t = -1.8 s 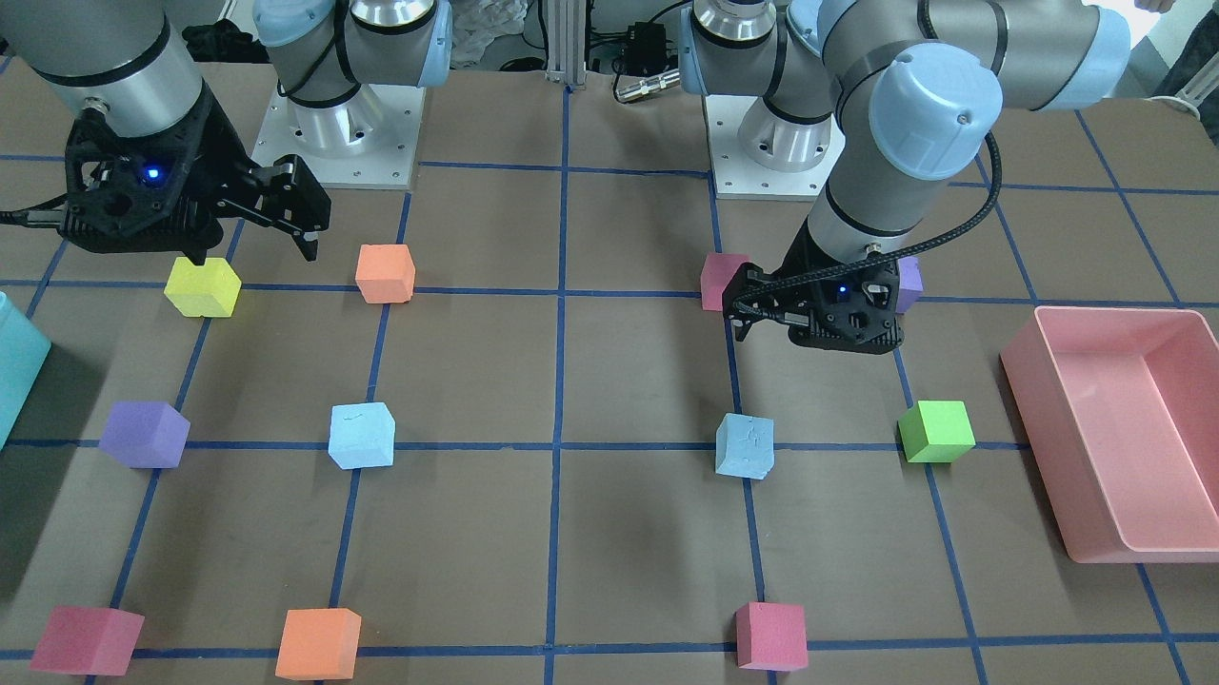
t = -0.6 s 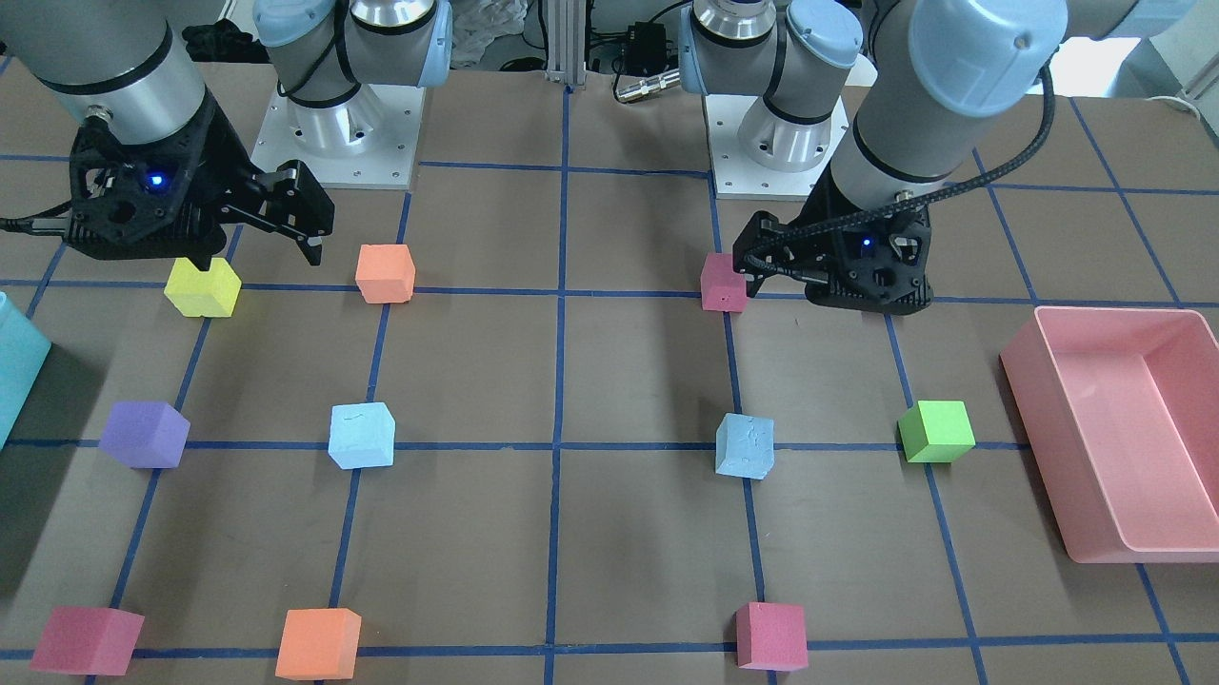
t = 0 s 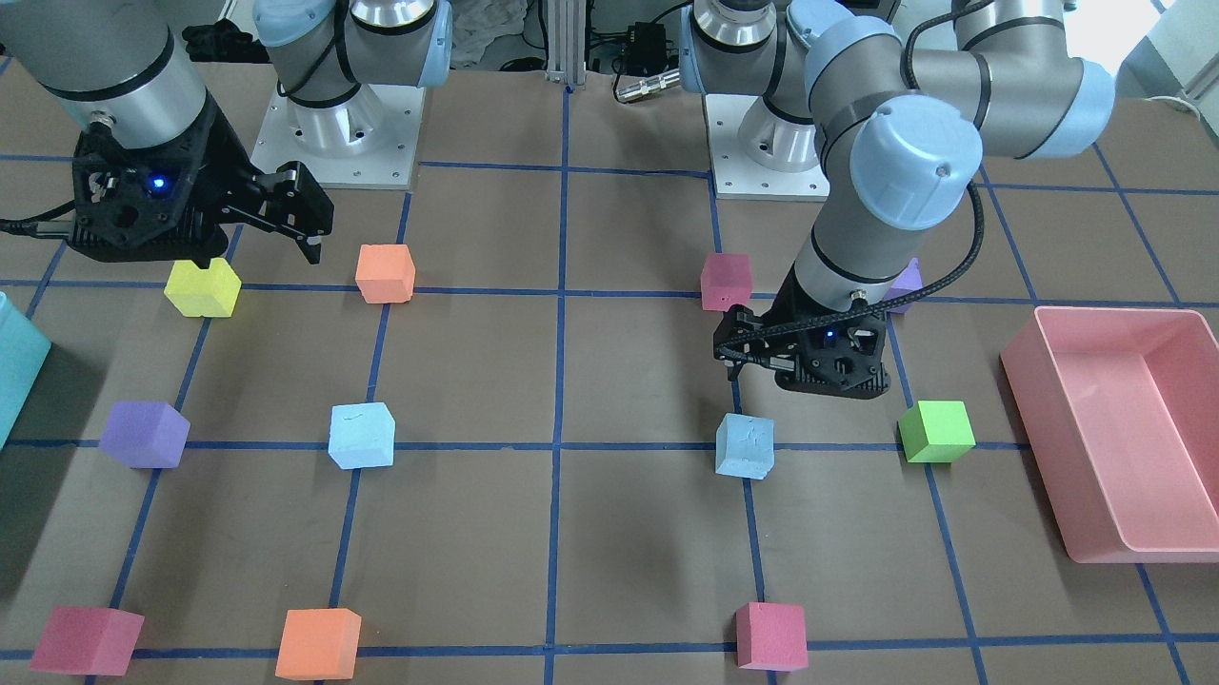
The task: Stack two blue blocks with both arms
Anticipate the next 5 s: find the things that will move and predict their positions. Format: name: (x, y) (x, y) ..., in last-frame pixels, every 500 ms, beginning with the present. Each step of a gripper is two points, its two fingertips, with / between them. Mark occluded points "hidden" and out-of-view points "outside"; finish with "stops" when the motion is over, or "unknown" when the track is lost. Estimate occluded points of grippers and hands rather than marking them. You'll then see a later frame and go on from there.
light blue block: (362, 436) (362, 436) (362, 436) (362, 436) (362, 436) (362, 434) (362, 433) (361, 431) (357, 428) (397, 413) (501, 380)
light blue block: (745, 445) (745, 445) (745, 445) (745, 445) (745, 445) (752, 452) (760, 461) (764, 466) (758, 464) stops
robot's left gripper: (813, 384)/(733, 375) (787, 411)/(712, 401) (784, 433)/(713, 418) (778, 448)/(709, 433) (776, 461)/(710, 446) (780, 469)/(737, 463) (790, 475)/(744, 468) (790, 472)/(747, 466) (779, 471)/(737, 464) stops
robot's right gripper: (314, 257)/(213, 261) (317, 258)/(217, 263) (323, 270)/(227, 275) (340, 353)/(251, 359) (360, 438)/(279, 444) (379, 443)/(305, 448) (401, 435)/(331, 440) (401, 435)/(332, 441) (384, 447)/(333, 450) (409, 429)/(364, 429) (529, 385)/(486, 383)

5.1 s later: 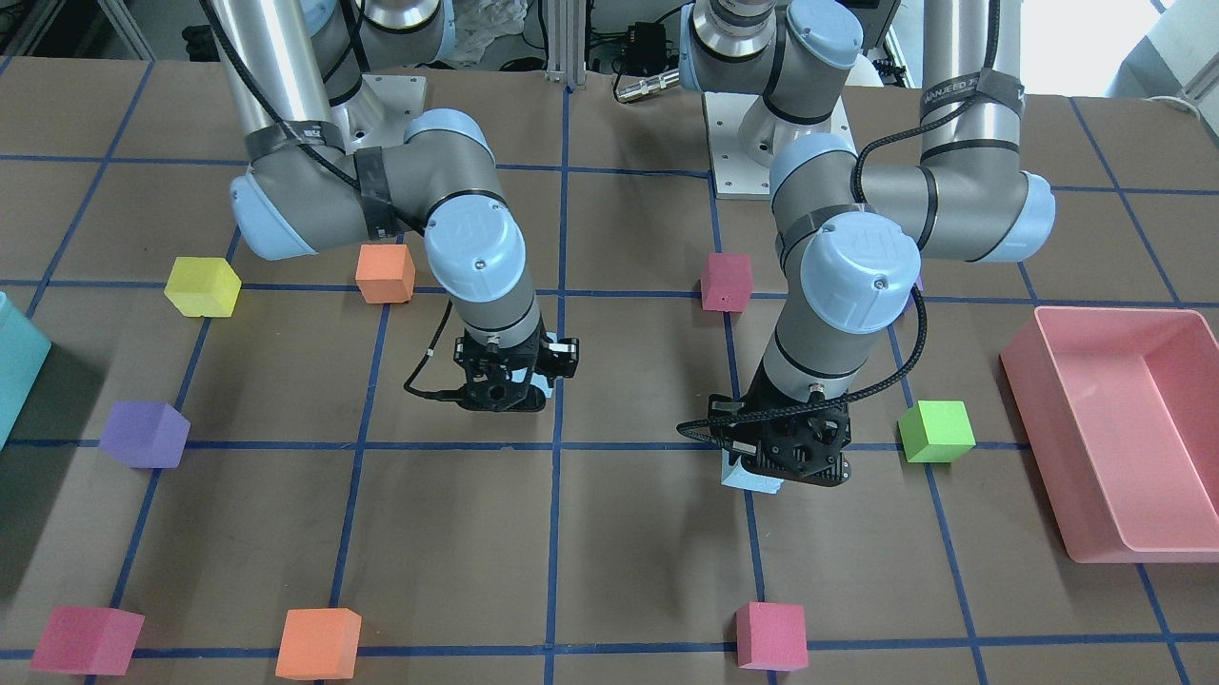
light blue block: (754, 460) (754, 459) (753, 457) (740, 450) (714, 436) (666, 405) (614, 372) (561, 338) (550, 330) stops
robot's left gripper: (776, 469)/(734, 462) (775, 466)/(734, 459) (775, 466)/(734, 459) (774, 466)/(732, 459) (747, 450)/(706, 441) (636, 400)/(597, 392) (577, 360)/(540, 351) (568, 346)/(531, 338) (580, 343)/(526, 332) (587, 343)/(518, 328) (650, 362)/(576, 343)
robot's right gripper: (548, 381)/(507, 380) (580, 378)/(541, 380) (574, 375)/(536, 375) (580, 373)/(524, 373) (556, 377)/(484, 373) (436, 371)/(352, 361) (316, 333)/(224, 321) (313, 292)/(217, 281) (325, 269)/(228, 259) (318, 260)/(221, 247) (320, 258)/(222, 247)

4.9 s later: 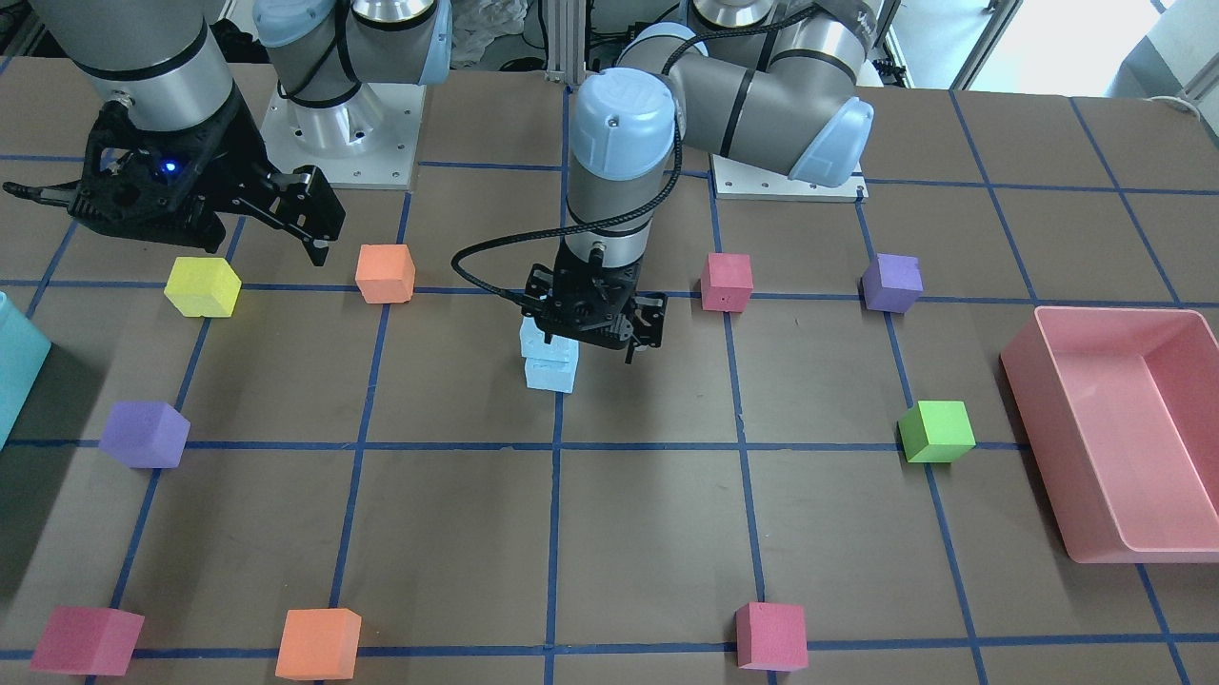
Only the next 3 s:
robot's left gripper: (623, 359)/(550, 341) (741, 353)/(662, 329) (871, 301)/(779, 282) (888, 276)/(794, 265) (896, 264)/(801, 253) stops

